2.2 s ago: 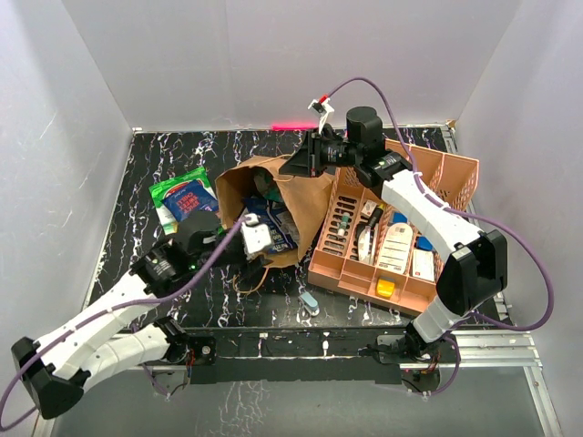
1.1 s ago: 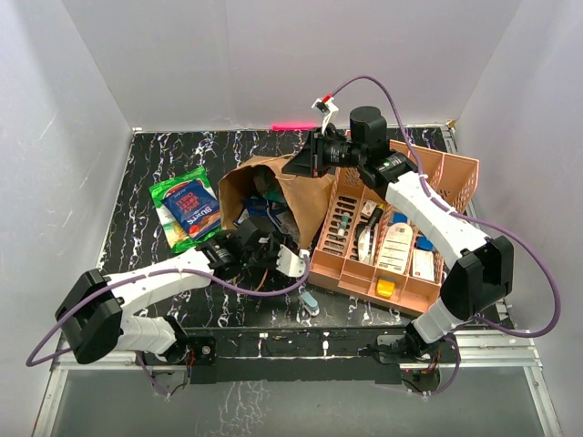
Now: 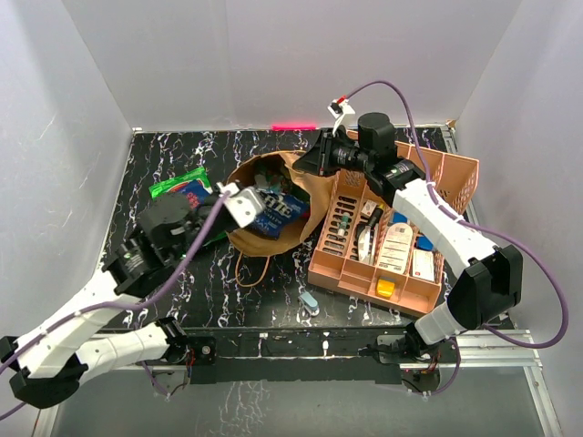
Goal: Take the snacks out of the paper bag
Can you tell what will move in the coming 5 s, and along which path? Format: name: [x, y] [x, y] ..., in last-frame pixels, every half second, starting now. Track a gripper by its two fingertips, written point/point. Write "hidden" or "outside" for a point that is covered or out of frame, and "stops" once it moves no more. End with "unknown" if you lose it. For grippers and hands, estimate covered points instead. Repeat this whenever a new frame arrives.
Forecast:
blue Kettle chip bag: [275, 211] [231, 188] [202, 188] [196, 184] [206, 190] [199, 200] [193, 203] [192, 205] [192, 204] stops
left gripper: [251, 208]/[255, 211] [208, 176]/[211, 180] [194, 168]/[198, 170] [187, 166]/[192, 168] [190, 171]/[195, 173] [184, 176]/[189, 177] [179, 179]/[184, 180] [174, 183]/[184, 181] [172, 181]/[192, 179] [210, 190]/[228, 193] [248, 200]/[264, 208]
right gripper: [292, 165]/[293, 168] [298, 161]/[298, 164] [305, 157]/[306, 159] [308, 155]/[309, 158] [309, 156]/[310, 158] [309, 156]/[310, 158] [308, 156]/[309, 159] [306, 157]/[307, 159] stops

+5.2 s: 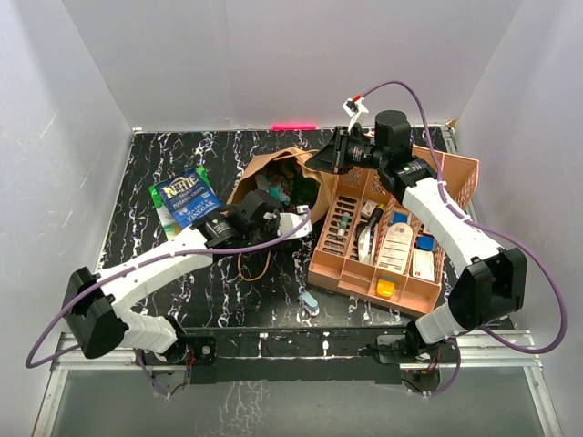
blue Kettle chip bag: [189, 199] [188, 199] [188, 199] [192, 204] [196, 208] [197, 208] [196, 208] [196, 209] [197, 213] stops
dark blue snack bag with white label: hidden hidden hidden hidden [235, 190] [202, 184] [190, 169] [190, 174] [193, 201] [195, 211] [192, 209]
teal snack packet: [274, 188] hidden hidden hidden [264, 202] stops
left gripper: [266, 204]/[281, 215] [273, 196]/[286, 206] [276, 191]/[286, 199] [241, 190]/[247, 197] [206, 189]/[209, 194] [189, 176]/[194, 178] [189, 161]/[193, 163] [189, 167]/[193, 169] [193, 191]/[197, 192] [196, 202]/[202, 204] [200, 219]/[214, 213]

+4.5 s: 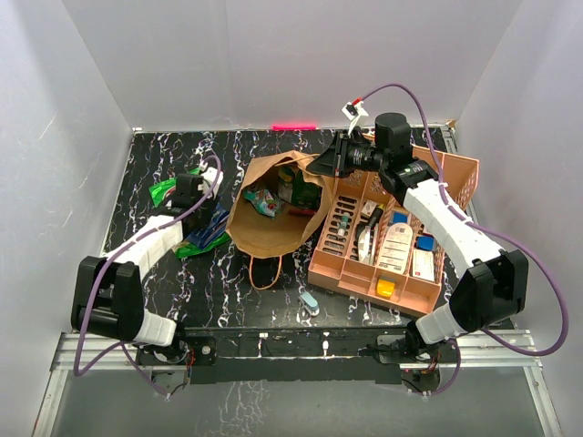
teal snack packet: [263, 201] [263, 201] [262, 204] [262, 207] [262, 208] [261, 206] hidden hidden hidden [251, 220] [215, 222]
green and yellow snack packet: [299, 188] [299, 188] [296, 193] [293, 199] hidden hidden hidden hidden hidden [288, 215] [286, 214]
left gripper: [196, 202]/[202, 204] [199, 219]/[214, 213] [224, 223]/[244, 208] [253, 234]/[272, 234] [264, 219]/[282, 225] [266, 206]/[282, 211] [270, 198]/[278, 203] [266, 202]/[271, 205] [254, 208]/[258, 212] [232, 214]/[235, 219] [193, 219]/[195, 224]
right gripper: [306, 167]/[307, 169] [306, 167]/[307, 169] [300, 178]/[301, 181] [295, 188]/[296, 190] [295, 190]/[296, 193] [295, 189]/[296, 192] [296, 189]/[297, 192] [296, 186]/[297, 189] [296, 184]/[297, 187] [296, 182]/[297, 185] [297, 179]/[298, 181]

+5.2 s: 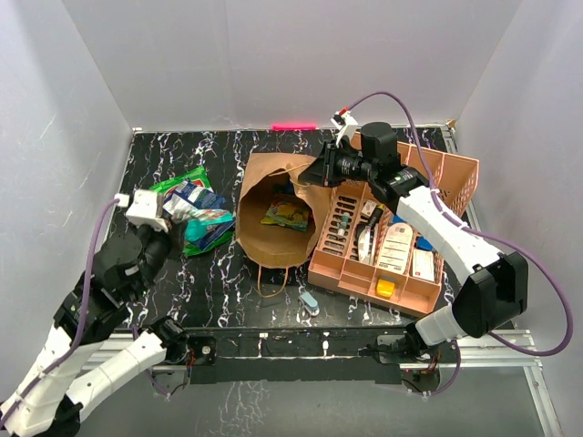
brown paper bag: [281, 209] [281, 209] [282, 209] [283, 209] [283, 209] [283, 209] [283, 210] [284, 210] [285, 205] [285, 201] [286, 198]
teal snack packet: [203, 222] [197, 249] [197, 269] [196, 273] stops
left gripper: [179, 221]/[182, 226] [185, 251]/[191, 256] [202, 266]/[212, 272] [234, 242]/[248, 252] [260, 224]/[277, 235] [268, 222]/[287, 228] [274, 220]/[294, 222] [275, 217]/[292, 221] [279, 213]/[293, 217] [281, 208]/[295, 213] [280, 202]/[295, 208]
right gripper: [298, 178]/[299, 180] [299, 178]/[300, 181] [300, 179]/[301, 182] [300, 179]/[301, 182] [301, 179]/[302, 182] [301, 180]/[302, 183] [302, 180]/[302, 183] [302, 180]/[302, 183] [302, 176]/[303, 179] [302, 170]/[303, 173] [296, 158]/[297, 161]

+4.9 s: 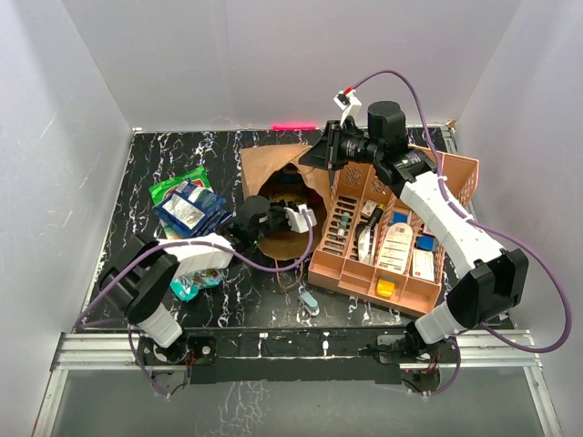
right gripper: [298, 160]/[299, 163] [286, 142]/[287, 145] [274, 128]/[275, 130] stops

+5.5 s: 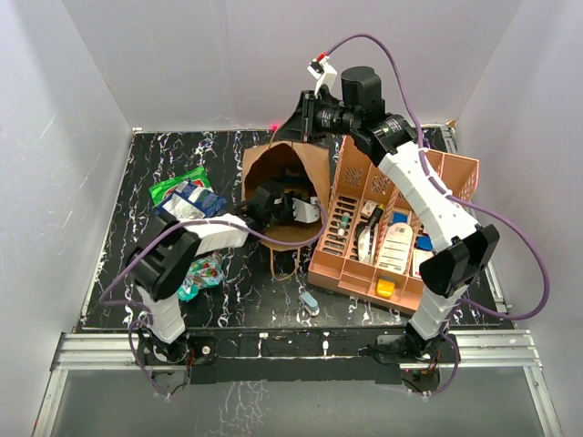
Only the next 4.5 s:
green and yellow snack packet: [292, 199] [293, 210] [252, 196] [182, 171] hidden hidden hidden hidden [202, 224] [206, 223]
left gripper: [289, 195]/[294, 199] [277, 203]/[281, 207] [234, 199]/[238, 203] [170, 186]/[174, 189] [215, 209]/[219, 212] [198, 195]/[203, 198] [200, 191]/[205, 194] [202, 202]/[208, 205] [204, 213]/[211, 216] [199, 209]/[215, 204]
right gripper: [275, 131]/[276, 134] [278, 137]/[279, 140] [280, 141]/[281, 144] [283, 144]/[284, 146] [289, 141]/[290, 144] stops

